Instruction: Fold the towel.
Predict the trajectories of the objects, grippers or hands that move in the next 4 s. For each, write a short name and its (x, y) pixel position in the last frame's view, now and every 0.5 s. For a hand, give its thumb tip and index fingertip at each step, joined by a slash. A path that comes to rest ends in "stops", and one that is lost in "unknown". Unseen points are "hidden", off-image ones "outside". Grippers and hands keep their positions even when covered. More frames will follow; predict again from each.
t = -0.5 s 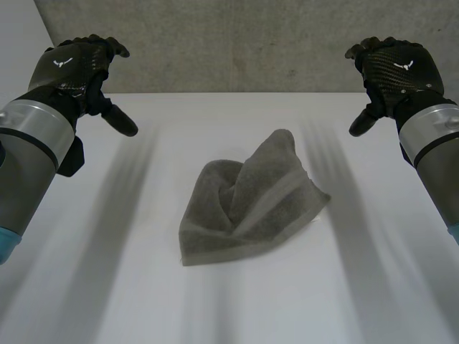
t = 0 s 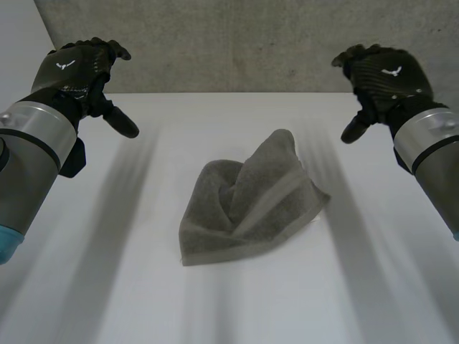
gray towel: (252, 204) (253, 203) (254, 202) (313, 209) (324, 215) (326, 216) stops
left hand: (135, 133)/(128, 58) (137, 139)/(131, 66) (139, 145)/(134, 74) (165, 171)/(170, 108) (207, 204)/(228, 152) (222, 206)/(239, 170) (217, 201)/(229, 170) (214, 203)/(229, 167) (227, 201)/(246, 166)
right hand: (346, 139)/(335, 64) (316, 160)/(304, 93) (286, 181)/(272, 122) (366, 205)/(348, 150) (326, 232)/(298, 171) (300, 237)/(278, 182) (301, 224)/(283, 191) (324, 239)/(303, 204) (346, 237)/(321, 201)

